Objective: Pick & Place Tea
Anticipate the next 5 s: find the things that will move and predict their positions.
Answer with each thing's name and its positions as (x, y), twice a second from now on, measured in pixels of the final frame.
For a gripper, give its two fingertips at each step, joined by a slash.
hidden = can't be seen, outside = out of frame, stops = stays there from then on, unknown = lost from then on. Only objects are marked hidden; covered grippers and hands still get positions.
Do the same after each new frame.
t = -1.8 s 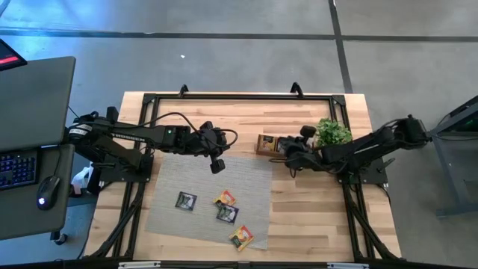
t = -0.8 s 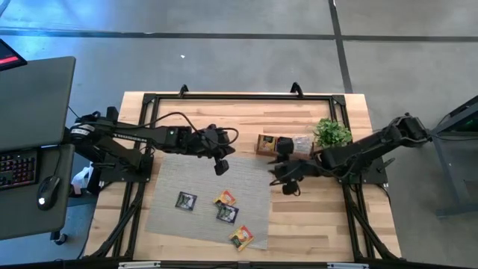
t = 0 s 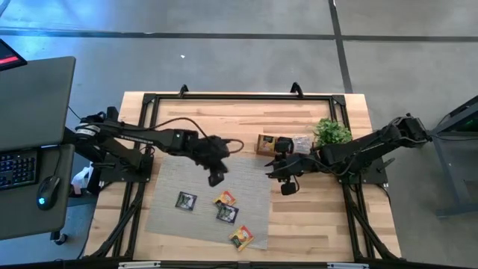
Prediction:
dark green tea packet: (186, 201) (186, 201) hidden hidden hidden hidden hidden hidden hidden hidden (285, 145)
robot's left gripper: (229, 170)/(229, 171) (189, 183)/(193, 187) (179, 198)/(184, 201) (177, 199)/(182, 201) (188, 198)/(188, 198) (227, 164)/(227, 164) (253, 146)/(253, 146) (277, 139)/(277, 139) (286, 140)/(286, 140) (285, 140)/(285, 141) (281, 134)/(282, 140)
robot's right gripper: (266, 173)/(265, 167) (266, 174)/(265, 167) (266, 174)/(265, 167) (266, 174)/(265, 167) (265, 174)/(264, 167) (260, 178)/(260, 171) (272, 168)/(274, 162) (308, 156)/(310, 151) (310, 148)/(312, 143) stops

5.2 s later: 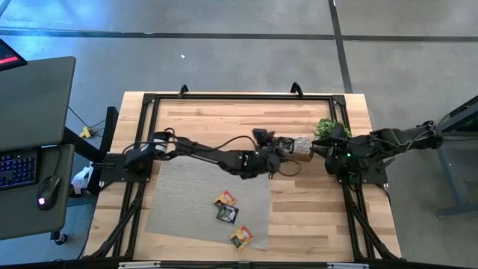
robot's left gripper: (275, 131)/(277, 137) (219, 150)/(222, 157) (199, 183)/(201, 191) (203, 192)/(206, 200) (180, 198)/(183, 206) (205, 209)/(209, 216) (216, 215)/(222, 219) (220, 222)/(227, 225) (230, 223)/(236, 225) (221, 221)/(228, 223) (219, 219)/(226, 220)
robot's right gripper: (310, 148)/(311, 143) (309, 148)/(311, 143) (307, 148)/(309, 142) (304, 147)/(305, 141) (301, 152)/(301, 145) (296, 156)/(297, 149) (295, 160)/(294, 153) (306, 148)/(307, 141) (303, 155)/(302, 148) (302, 163)/(300, 157) (303, 171)/(301, 165)

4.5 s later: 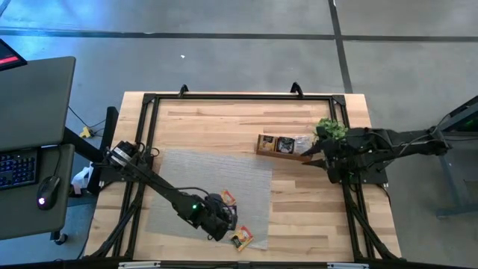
dark purple tea packet: (227, 213) hidden hidden hidden hidden (232, 213) (238, 211) (246, 214) (246, 214) hidden hidden
yellow and red tea packet: (225, 200) (225, 200) (225, 200) (225, 200) (225, 200) (229, 198) (235, 195) stops
yellow and red tea packet: (241, 238) (241, 238) (241, 238) (241, 238) (242, 238) (246, 235) (252, 230) stops
gray placemat: (212, 197) (212, 197) (212, 197) (212, 197) (213, 197) (215, 196) (220, 193) stops
robot's left gripper: (221, 221)/(228, 223) (219, 219)/(226, 220) (219, 213)/(226, 215) (219, 216)/(226, 218) (219, 217)/(226, 219) (222, 216)/(229, 218) (227, 211)/(227, 211) (237, 210)/(237, 210) (238, 212)/(239, 212) (239, 206)/(244, 210) (236, 215)/(241, 219)
robot's right gripper: (302, 163)/(300, 157) (303, 171)/(301, 165) (303, 171)/(301, 164) (302, 168)/(300, 162) (301, 167)/(300, 161) (301, 167)/(300, 161) (298, 167)/(297, 161) (286, 185)/(285, 179) (266, 213)/(264, 207) (254, 213)/(254, 213) (254, 213)/(254, 213)

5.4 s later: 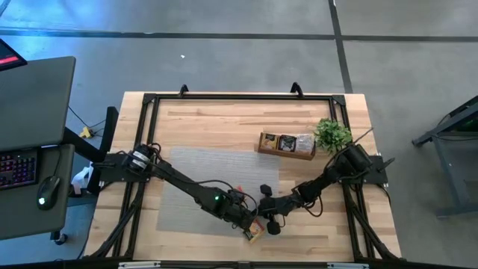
robot's left gripper: (236, 215)/(241, 219) (232, 218)/(238, 221) (236, 219)/(243, 221) (240, 218)/(241, 218) (257, 200)/(257, 200) (280, 146)/(280, 146) (285, 143)/(285, 143) (282, 137)/(282, 138) (282, 134)/(283, 139) (282, 129)/(286, 137) (265, 140)/(270, 149)
robot's right gripper: (254, 213)/(254, 213) (254, 213)/(254, 213) (254, 213)/(254, 213) (255, 216)/(254, 215) (286, 212)/(285, 209) (310, 200)/(309, 198) (309, 197)/(308, 195) (307, 196)/(307, 195) (307, 197)/(307, 195) (307, 196)/(307, 194) (300, 196)/(300, 189)

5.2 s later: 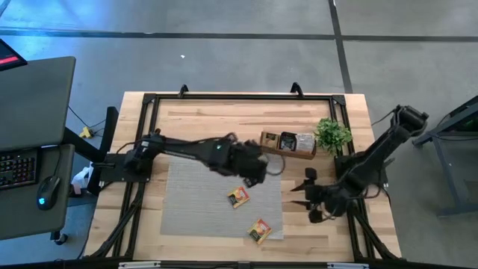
robot's left gripper: (247, 150)/(252, 159) (227, 191)/(234, 196) (229, 218)/(235, 224) (224, 212)/(230, 219) (212, 205)/(219, 211) (194, 187)/(201, 192) (219, 200)/(225, 203) (230, 201)/(236, 203) (230, 202)/(236, 204) (232, 199)/(238, 201) (233, 197)/(238, 199)
robot's right gripper: (292, 201)/(291, 192) (275, 213)/(273, 203) (262, 219)/(261, 210) (253, 206)/(254, 198) (249, 199)/(249, 191) (249, 200)/(249, 192) (249, 194)/(249, 186) (246, 190)/(246, 184) (244, 193)/(244, 187) stops

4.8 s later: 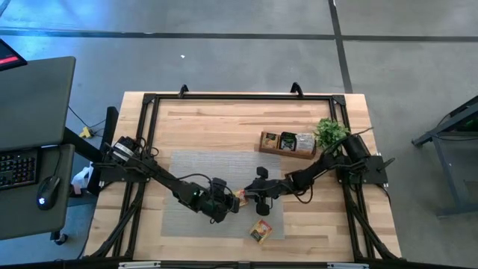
yellow and red tea packet: (238, 197) (239, 198) (245, 197) hidden hidden (273, 138) stops
robot's left gripper: (232, 197)/(238, 199) (235, 198)/(236, 198) (243, 198)/(243, 198) (266, 156)/(266, 156) (267, 142)/(267, 142) (268, 137)/(268, 137) (266, 137)/(266, 137) (265, 136)/(266, 139) (272, 127)/(274, 132) (262, 140)/(263, 141) (247, 190)/(247, 190)
robot's right gripper: (244, 198)/(244, 191) (244, 196)/(245, 190) (255, 199)/(255, 191) (297, 197)/(297, 190) (300, 193)/(300, 185) (300, 191)/(300, 184) (300, 191)/(300, 184) (300, 191)/(300, 184) (300, 191)/(300, 184) (298, 193)/(298, 186) (272, 166)/(273, 163)

